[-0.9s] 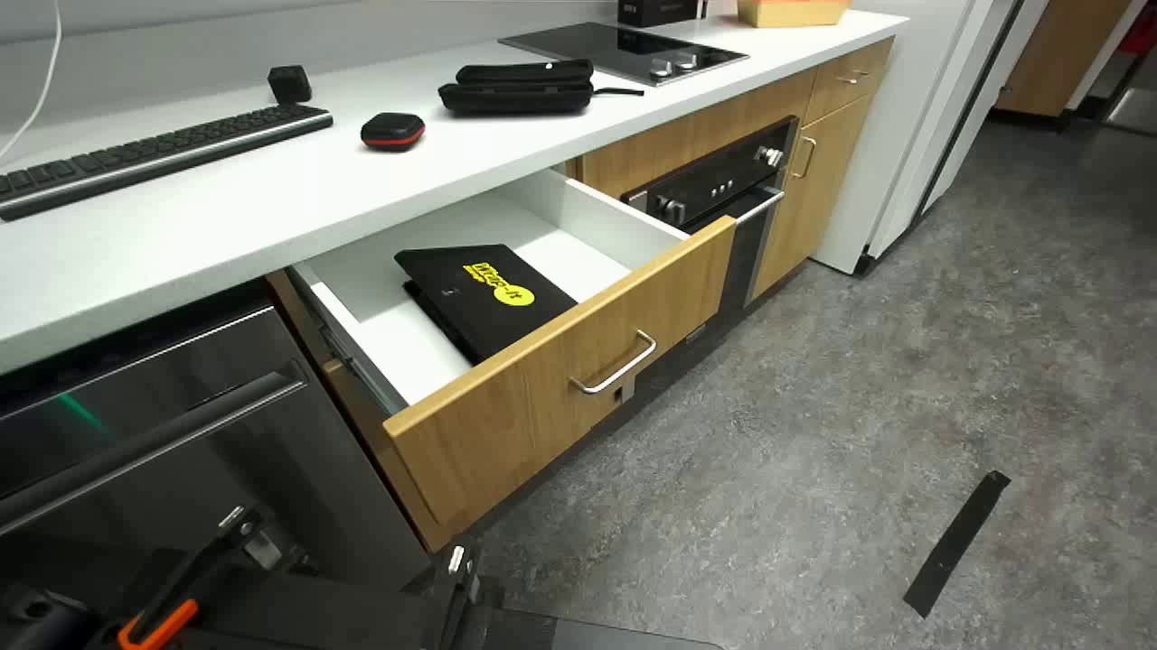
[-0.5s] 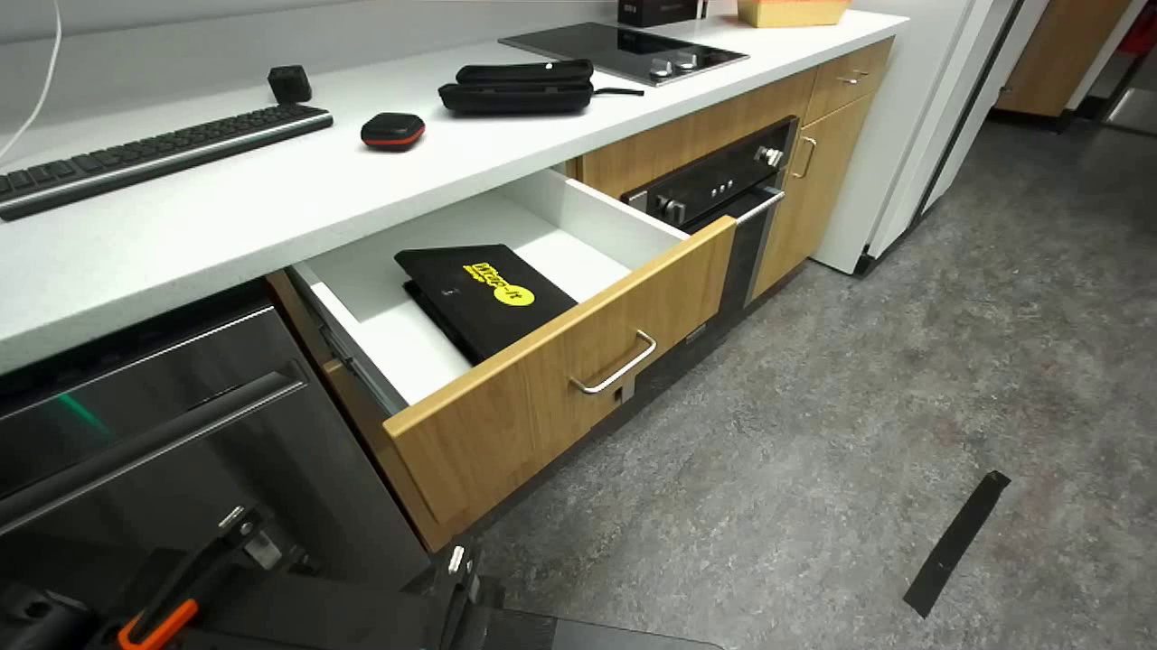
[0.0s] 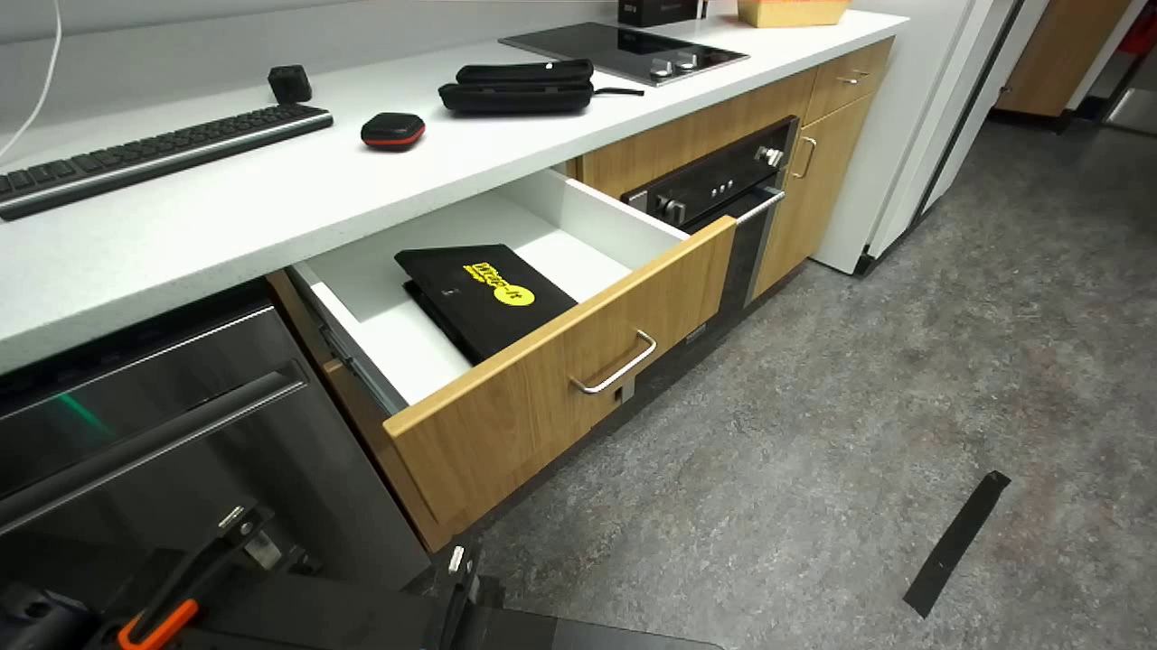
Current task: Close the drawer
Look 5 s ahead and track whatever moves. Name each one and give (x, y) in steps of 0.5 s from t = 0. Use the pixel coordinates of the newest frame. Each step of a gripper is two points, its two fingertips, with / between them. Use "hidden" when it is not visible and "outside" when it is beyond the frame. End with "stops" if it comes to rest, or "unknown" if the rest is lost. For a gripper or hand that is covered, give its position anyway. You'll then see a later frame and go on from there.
wooden drawer with metal handle: (521, 327) (521, 327) (521, 327) (521, 327) (521, 327) (521, 327) (521, 327) (504, 314) (466, 286) (441, 270) (436, 266)
black two-finger gripper: outside (674, 226)/(837, 253) (689, 258)/(844, 303) (708, 302)/(837, 348) (727, 347)/(830, 392) (734, 372)/(821, 415) (709, 369)/(785, 407) (661, 350)/(726, 382) (603, 316)/(663, 343) (572, 295)/(631, 319) (565, 290)/(624, 313)

